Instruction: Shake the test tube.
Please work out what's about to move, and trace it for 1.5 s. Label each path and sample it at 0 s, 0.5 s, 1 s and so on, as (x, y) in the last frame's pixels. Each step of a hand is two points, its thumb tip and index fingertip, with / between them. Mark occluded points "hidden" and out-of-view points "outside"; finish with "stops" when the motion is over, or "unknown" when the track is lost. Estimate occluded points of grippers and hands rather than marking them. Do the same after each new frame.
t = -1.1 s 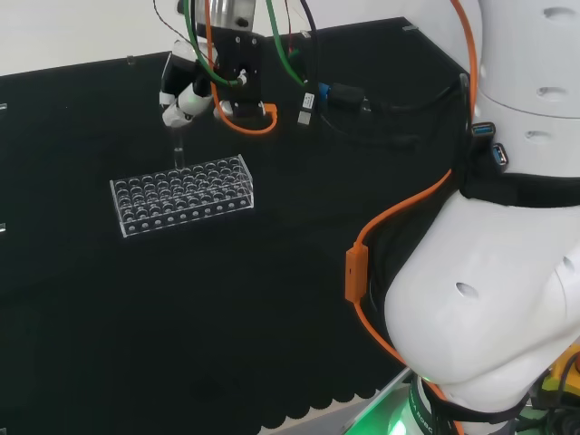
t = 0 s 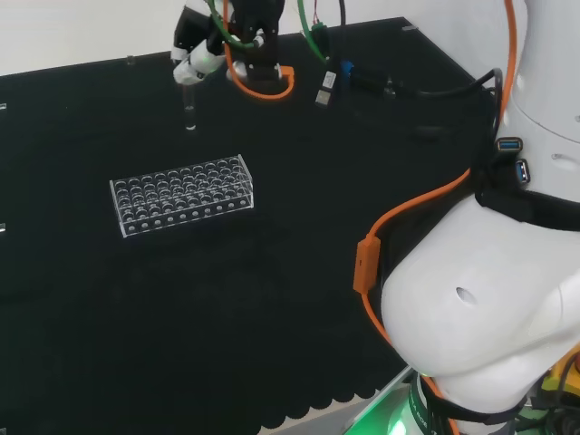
clear test tube: (188, 101) (189, 100) (173, 109) (183, 108)
five-fingered robot hand: (180, 77)/(180, 69) (181, 75)/(181, 67) (163, 83)/(162, 74) (170, 82)/(169, 73)

